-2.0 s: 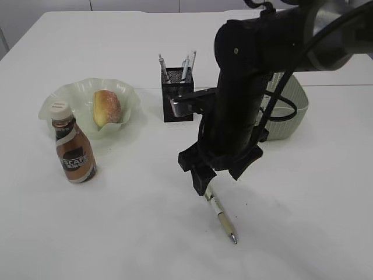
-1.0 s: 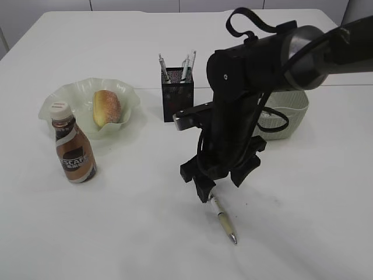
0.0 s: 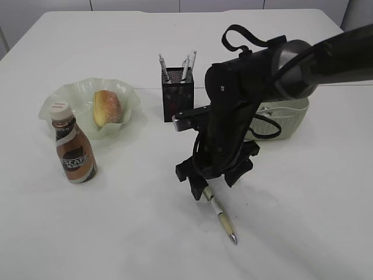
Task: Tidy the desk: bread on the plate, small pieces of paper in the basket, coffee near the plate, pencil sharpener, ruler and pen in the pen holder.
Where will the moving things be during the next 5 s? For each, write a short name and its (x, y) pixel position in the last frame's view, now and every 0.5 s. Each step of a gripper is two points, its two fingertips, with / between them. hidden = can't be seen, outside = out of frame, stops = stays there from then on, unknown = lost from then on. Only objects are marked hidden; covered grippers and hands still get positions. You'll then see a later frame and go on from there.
beige and white pen: (218, 212) (218, 212) (218, 212) (218, 212) (218, 212) (218, 212) (218, 212) (218, 212) (220, 211) (217, 208) (213, 183)
robot's right gripper: (194, 197)/(222, 185) (192, 199)/(220, 187) (198, 206)/(226, 194) (201, 209)/(226, 198) (201, 211)/(225, 200) (201, 212)/(226, 200) (202, 211)/(226, 200) (205, 211)/(222, 203) (211, 206)/(214, 205) (208, 204)/(211, 203) (203, 176)/(207, 175)

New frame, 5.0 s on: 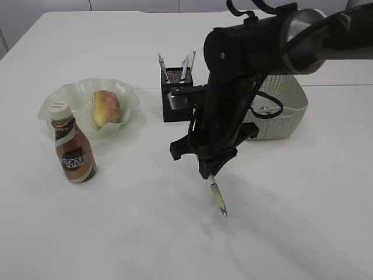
beige and white pen: (213, 184) (218, 168) (219, 152) (216, 142) (209, 129) (197, 96) (183, 48) (171, 20) (166, 23) (170, 34) (174, 45)
robot's right gripper: (202, 175)/(206, 174) (213, 169)/(217, 167) (212, 149)/(216, 148) (209, 141)/(213, 139) (204, 132)/(208, 130) (186, 93)/(190, 91) (182, 48)/(185, 47) (166, 23)/(170, 21) (165, 25)/(168, 23) (165, 24)/(168, 23) (173, 30)/(176, 29)

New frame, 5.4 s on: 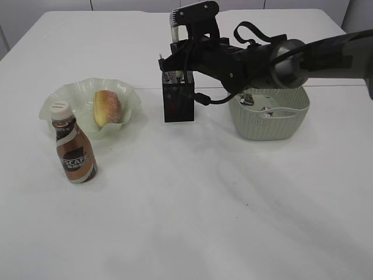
beige and white pen: (177, 52) (180, 69) (182, 79) (183, 81) (183, 84) stops
robot's right gripper: (173, 49)/(176, 48) (174, 55)/(177, 54) (170, 66)/(187, 62) (174, 59)/(193, 55) (195, 53)/(218, 50) (209, 80)/(232, 77) (223, 33)/(247, 32) (281, 4)/(306, 3) outside outside outside

